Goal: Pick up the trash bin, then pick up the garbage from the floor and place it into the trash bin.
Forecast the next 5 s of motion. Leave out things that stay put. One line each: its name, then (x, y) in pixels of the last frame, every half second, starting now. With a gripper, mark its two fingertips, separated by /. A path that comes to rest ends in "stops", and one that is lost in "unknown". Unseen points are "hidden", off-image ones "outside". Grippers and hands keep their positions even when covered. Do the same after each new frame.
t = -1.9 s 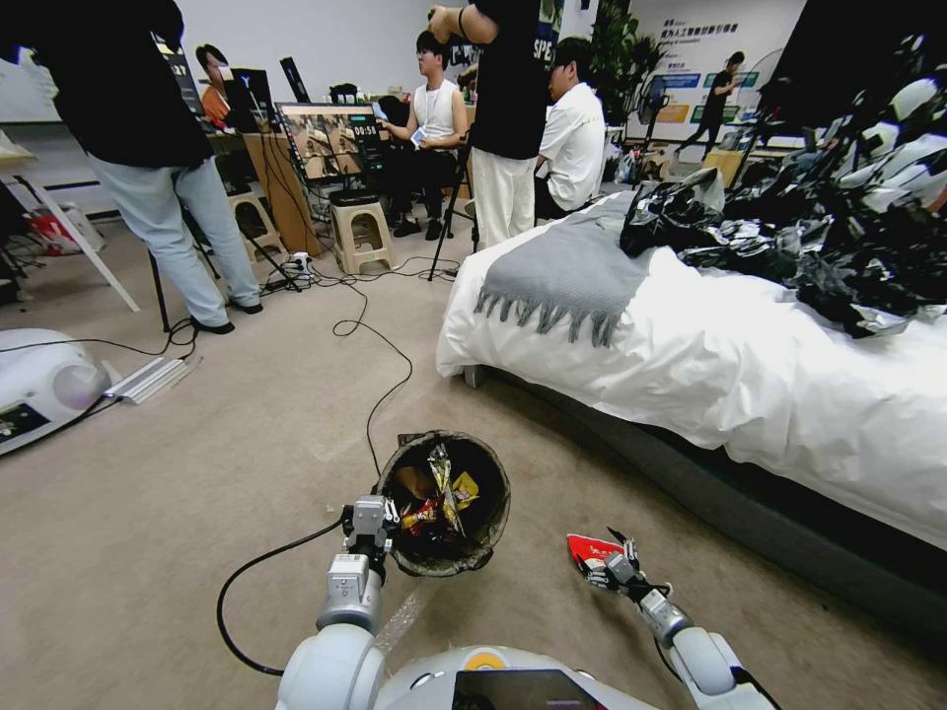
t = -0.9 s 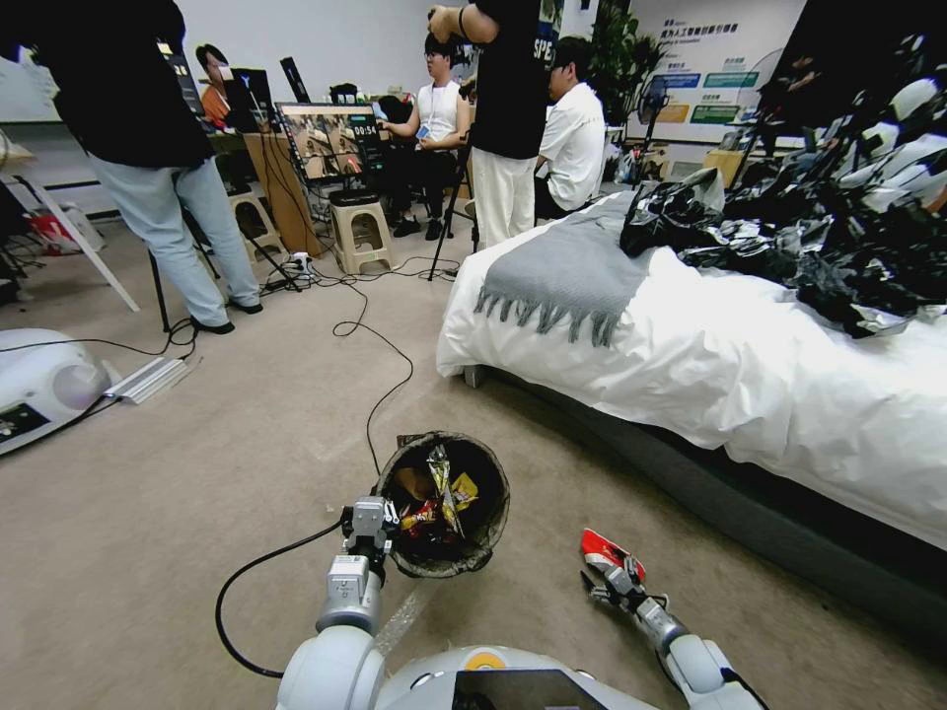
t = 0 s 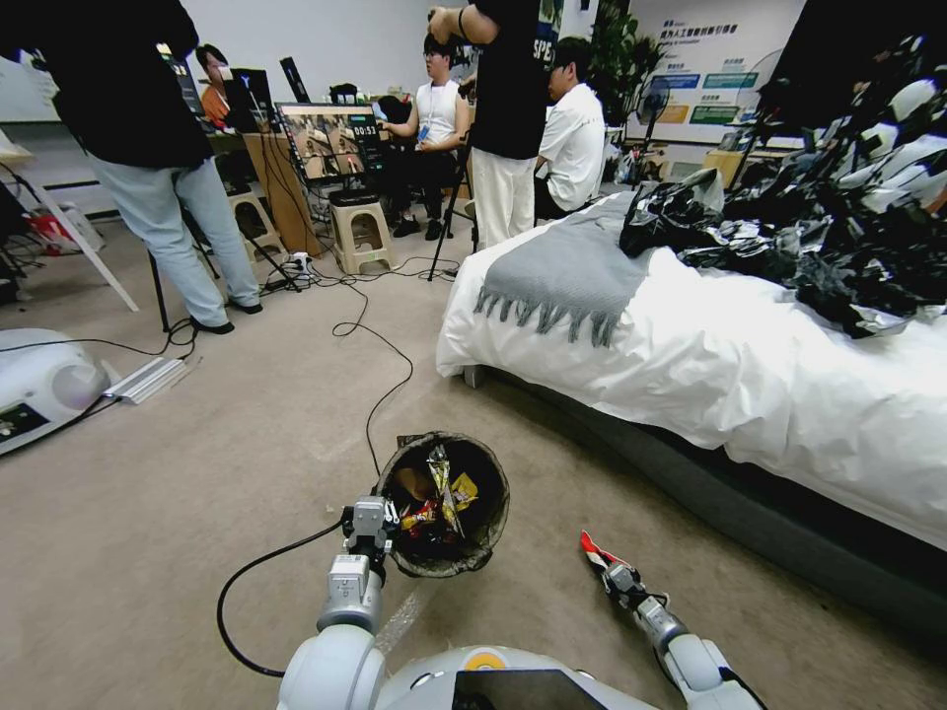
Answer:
red and white paper carton: (604, 558) (590, 519) (558, 454) (500, 435) (464, 467) (463, 471) (460, 477) (455, 488) (454, 497) (464, 505) (467, 507)
robot's right gripper: (595, 555)/(595, 556) (586, 532)/(586, 532) (549, 442)/(549, 442) (483, 448)/(483, 448) (456, 470)/(456, 471) (454, 475)/(454, 475) (462, 472)/(448, 485) (473, 471)/(440, 504) (477, 471)/(439, 512) (483, 468)/(445, 512) (502, 467)/(465, 510)

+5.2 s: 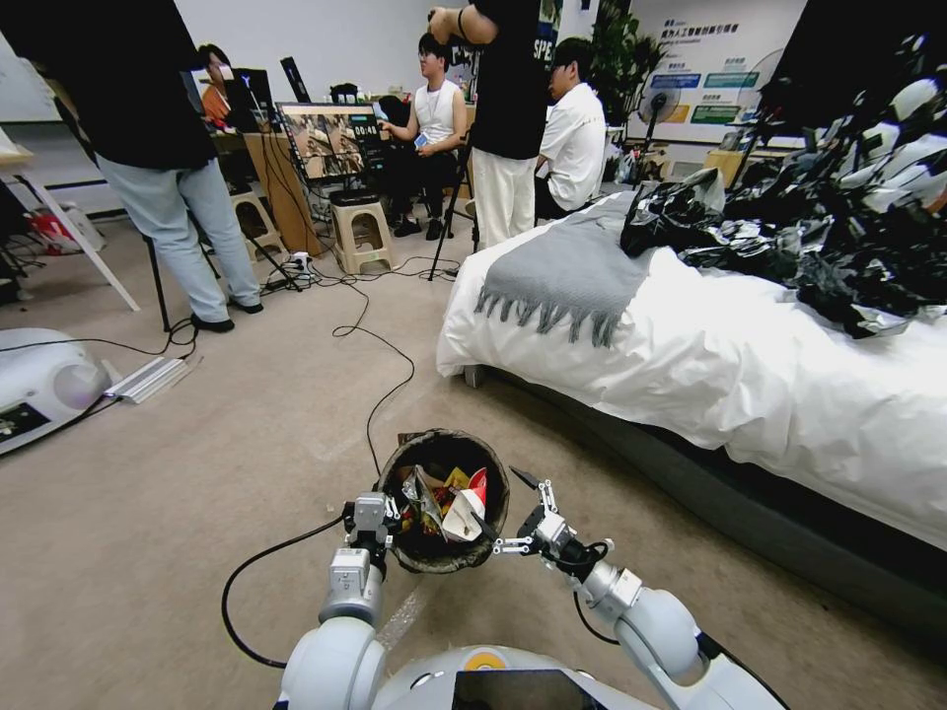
robot's right gripper: (509, 470)/(472, 514) (513, 475)/(477, 519) (559, 445)/(509, 478) (589, 446)/(534, 464) (593, 447)/(539, 462) (595, 442)/(541, 456) (594, 443)/(541, 458) (591, 444)/(538, 459) stops

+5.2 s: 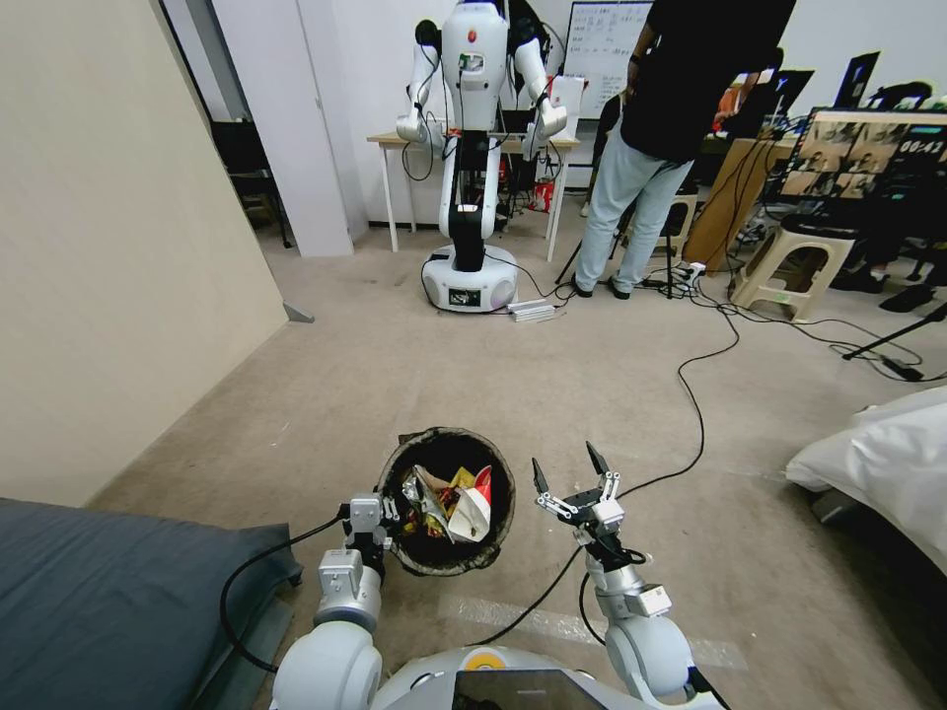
black-lined trash bin: (445, 501) (456, 532) (460, 552) stops
red and white paper carton: (471, 506) (481, 540) (485, 556) stops
robot's left gripper: (390, 481)/(390, 481) (399, 511)/(399, 511) (405, 530)/(405, 530) (408, 540)/(408, 540) (407, 539)/(407, 539) (405, 535)/(411, 534) (394, 530)/(425, 523) (386, 528)/(430, 520) (380, 517)/(427, 511) (362, 466)/(416, 465) (360, 448)/(418, 452)
robot's right gripper: (585, 445)/(533, 462) (583, 448)/(532, 465) (582, 449)/(530, 466) (578, 453)/(527, 471) (573, 458)/(522, 477) (570, 459)/(519, 480) (567, 462)/(516, 483) (565, 462)/(515, 483) (566, 461)/(515, 481) (581, 455)/(528, 468) (601, 458)/(545, 462)

